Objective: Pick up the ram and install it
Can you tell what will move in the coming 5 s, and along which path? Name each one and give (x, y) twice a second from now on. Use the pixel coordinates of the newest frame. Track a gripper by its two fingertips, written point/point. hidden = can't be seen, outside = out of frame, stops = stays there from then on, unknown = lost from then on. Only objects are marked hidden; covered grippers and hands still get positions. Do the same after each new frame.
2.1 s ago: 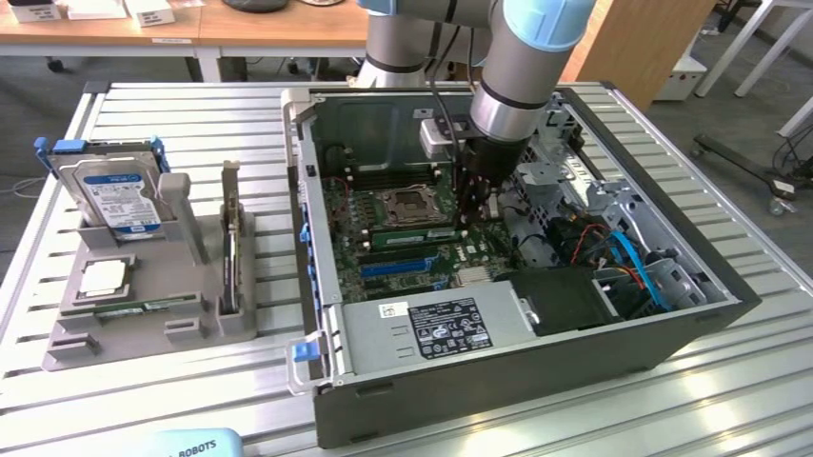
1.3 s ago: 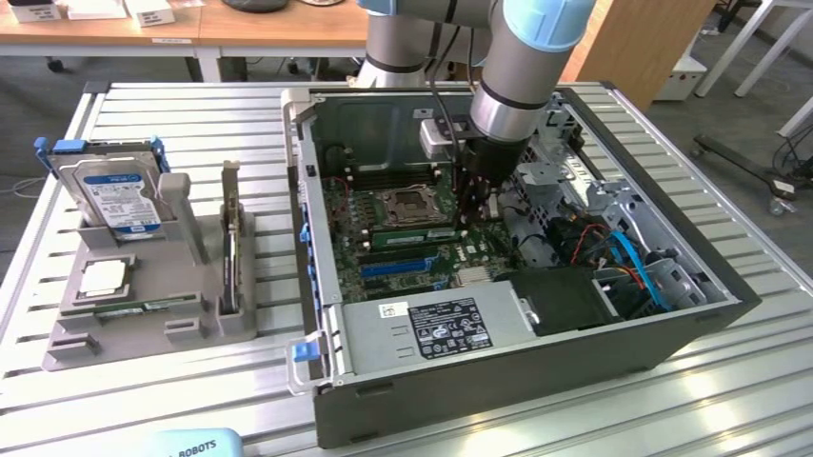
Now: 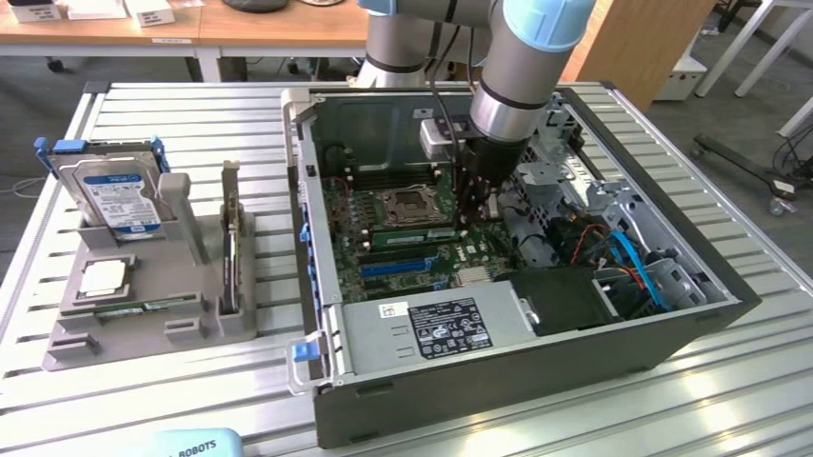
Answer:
gripper: (460, 226)/(460, 226) (461, 223)/(461, 223) (462, 219)/(462, 219) (463, 215)/(463, 215) (464, 213)/(464, 213) (464, 213)/(464, 213) (460, 213)/(460, 213) (449, 214)/(449, 214) (439, 215)/(440, 215) (430, 216)/(430, 216) (420, 217)/(420, 217)

